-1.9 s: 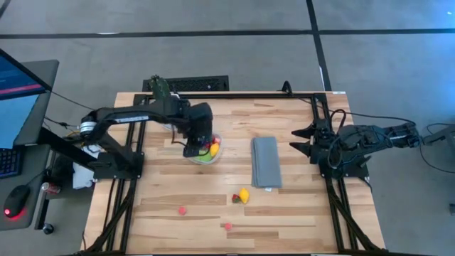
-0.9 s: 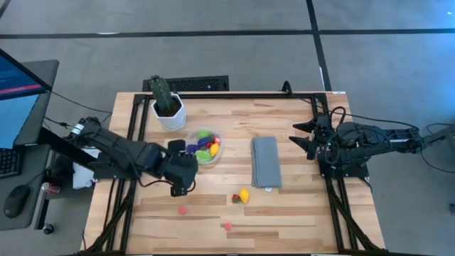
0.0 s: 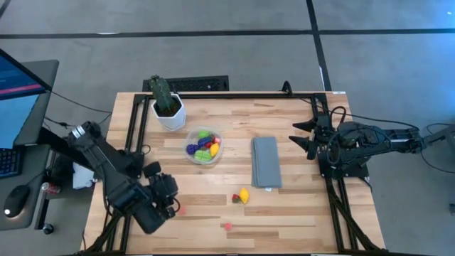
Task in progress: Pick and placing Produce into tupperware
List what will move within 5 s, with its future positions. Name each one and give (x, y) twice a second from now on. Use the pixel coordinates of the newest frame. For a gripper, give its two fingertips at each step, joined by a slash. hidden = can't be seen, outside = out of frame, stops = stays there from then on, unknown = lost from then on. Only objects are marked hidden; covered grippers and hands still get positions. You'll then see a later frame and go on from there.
robot's left gripper: (174, 182)/(177, 191) (178, 202)/(181, 211) (173, 210)/(176, 219) (175, 207)/(178, 215) (175, 208)/(178, 216) (176, 208)/(180, 216) (182, 206)/(185, 214) (183, 206)/(186, 214) (184, 207)/(185, 211) (189, 201)/(191, 204) (189, 171)/(191, 175)

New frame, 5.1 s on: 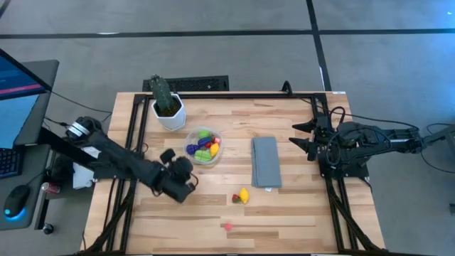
small pink toy peach: hidden (196, 146) (196, 134) (196, 132) (196, 133) hidden (196, 142) stops
robot's left gripper: (189, 165)/(191, 168) (194, 149)/(196, 152) (196, 132)/(198, 135) (196, 131)/(199, 134) (197, 132)/(200, 138) (201, 144)/(203, 150) (200, 163)/(202, 170) (191, 174)/(193, 180) (184, 179)/(187, 186) (181, 183)/(184, 189) (179, 186)/(183, 192)
robot's right gripper: (289, 139)/(292, 126) (289, 138)/(292, 126) (289, 139)/(292, 127) (289, 139)/(292, 128) (289, 138)/(293, 127) (286, 152)/(289, 141) (273, 181)/(271, 166) (262, 189)/(257, 175) (258, 190)/(249, 177) (254, 197)/(244, 185) (250, 196)/(240, 185)

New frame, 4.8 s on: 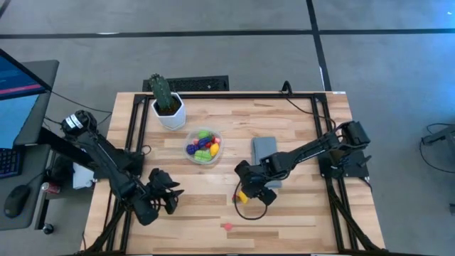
yellow toy lemon: (244, 195) (244, 195) (244, 195) hidden hidden hidden (256, 192) stops
robot's right gripper: (252, 196)/(242, 185) (249, 197)/(239, 186) (249, 200)/(237, 190) (246, 203)/(235, 193) (251, 201)/(241, 191) (259, 200)/(250, 189) stops

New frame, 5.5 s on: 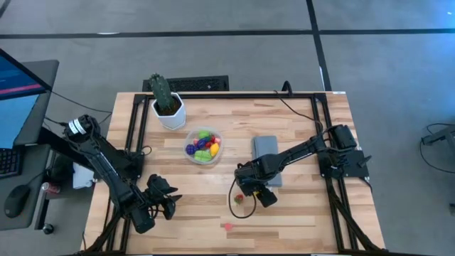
yellow toy lemon: (255, 192) (255, 192) (255, 192) (253, 190) (249, 184) (243, 175) (226, 156) (210, 140) (205, 139) (205, 144) (205, 146)
robot's right gripper: (258, 198)/(252, 188) (258, 198)/(252, 188) (258, 198)/(252, 188) (258, 198)/(252, 188) (257, 196)/(252, 187) (245, 185)/(240, 175) (225, 163)/(221, 152) (207, 145)/(204, 133) (202, 146)/(201, 136) (203, 151)/(202, 141) (202, 154)/(201, 143)

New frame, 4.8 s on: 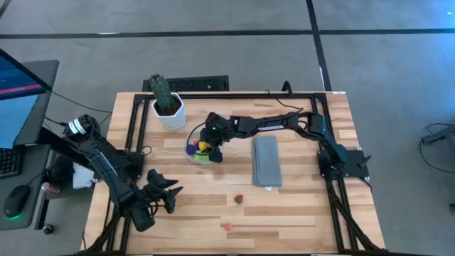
robot's left gripper: (179, 181)/(183, 186) (179, 181)/(183, 186) (179, 174)/(184, 180) stops
robot's right gripper: (202, 153)/(201, 142) (203, 155)/(202, 142) (231, 161)/(228, 148) (251, 187)/(245, 175) (243, 195)/(240, 182) (251, 193)/(250, 180) (247, 198)/(245, 184) (242, 204)/(238, 190) stops

